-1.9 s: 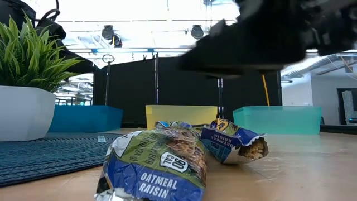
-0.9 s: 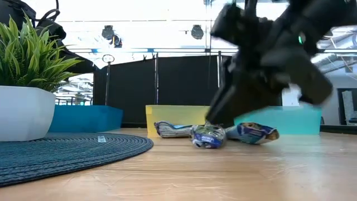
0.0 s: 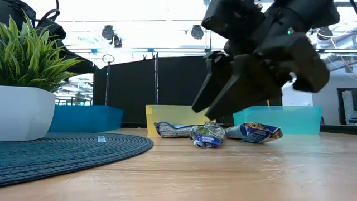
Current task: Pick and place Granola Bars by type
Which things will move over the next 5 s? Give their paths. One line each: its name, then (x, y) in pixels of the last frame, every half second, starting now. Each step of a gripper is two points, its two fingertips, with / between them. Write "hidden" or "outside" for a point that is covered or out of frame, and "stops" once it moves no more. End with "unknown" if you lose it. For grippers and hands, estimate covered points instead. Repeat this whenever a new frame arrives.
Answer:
oatmeal raisin granola bar: (208, 136) (201, 136) (206, 133) (196, 131) (188, 137) (188, 137) (184, 131) (189, 124) (192, 132) (192, 134) (179, 137)
robot's right gripper: (210, 116)/(199, 108) (198, 132)/(192, 120) (203, 136)/(202, 136) (194, 108)/(194, 108) (195, 45)/(195, 45) (205, 115)/(193, 108) (193, 140)/(187, 133) (191, 129)/(191, 129) (193, 102)/(192, 102) (225, 133)/(209, 117) (213, 154)/(200, 132)

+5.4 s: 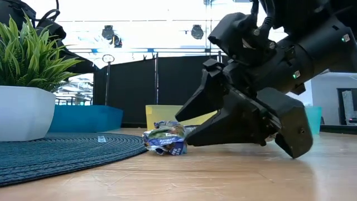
oatmeal raisin granola bar: (166, 138) (163, 117) (160, 95) (158, 74) (191, 51) (224, 27) (255, 14) (260, 23) (254, 39) (256, 63) (258, 90)
robot's right gripper: (191, 140)/(184, 118) (185, 143)/(180, 130) (180, 135)/(180, 135) (173, 88)/(173, 88) (194, 49)/(194, 49) (221, 22)/(221, 22) (257, 28)/(257, 28) (264, 27)/(264, 27) (263, 41)/(263, 41) (265, 58)/(265, 58) (268, 86)/(268, 86)

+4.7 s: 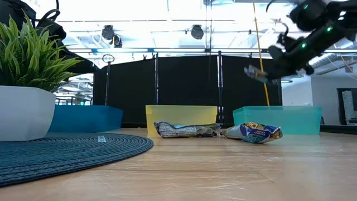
oatmeal raisin granola bar: (258, 74) (259, 100) (258, 104) (262, 121) (262, 124) stops
oatmeal raisin granola bar: (187, 130) (187, 130) (187, 130) (187, 130) (187, 130) (187, 130) (187, 130) (187, 130) (184, 130) (181, 129) (190, 108)
robot's right gripper: (268, 71)/(268, 71) (269, 93)/(269, 93) (268, 96)/(268, 96) (268, 96)/(269, 96) (234, 59)/(234, 61) (240, 52)/(234, 56) (221, 98)/(218, 93) (210, 115)/(207, 108) (215, 128)/(212, 122) (212, 126)/(211, 125) (203, 109)/(203, 109)

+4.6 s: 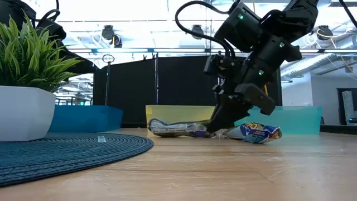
oatmeal raisin granola bar: (181, 129) (192, 103) (204, 76) (216, 50) (230, 46) (250, 51) (254, 74) (260, 85) (265, 97) (263, 102) (268, 104)
robot's right gripper: (211, 125)/(211, 125) (202, 101)/(202, 101) (219, 67)/(219, 67) (243, 52)/(243, 52) (257, 47)/(257, 47) (277, 51)/(276, 51) (275, 71)/(275, 71) (276, 77)/(276, 77) (280, 89)/(280, 89) (282, 92)/(282, 92) (288, 98)/(288, 98)

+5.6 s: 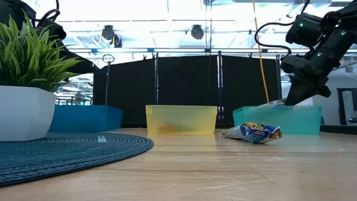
oatmeal raisin granola bar: (273, 107) (276, 116) (280, 124) stops
opened oatmeal raisin granola bar: (253, 133) (253, 133) (253, 133) (253, 133) (253, 133) (253, 133) (248, 126) (245, 98) (247, 57) (253, 34) (259, 40)
robot's right gripper: (286, 97)/(286, 97) (275, 89)/(279, 93) (262, 19)/(253, 32) (275, 82)/(258, 85) (253, 128)/(237, 111) (265, 137)/(249, 121) (262, 134)/(256, 126) (261, 124)/(261, 124) (249, 43)/(249, 43) (252, 24)/(252, 24) (269, 18)/(268, 19)

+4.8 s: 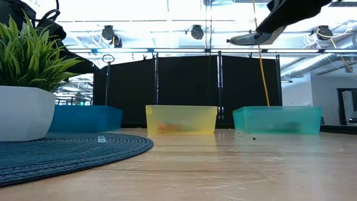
opened oatmeal raisin granola bar: (257, 37) (263, 43) (269, 49) (274, 71) (288, 97) (294, 108) (297, 117) (298, 122) stops
robot's right gripper: (259, 28)/(259, 28) (269, 9)/(269, 10) (267, 33)/(267, 33) (270, 70)/(270, 70) (282, 92)/(282, 92) (278, 90)/(280, 91) (260, 45)/(260, 50) (275, 36)/(273, 39) (278, 42)/(276, 45) (274, 51)/(272, 53) (275, 57)/(273, 60)

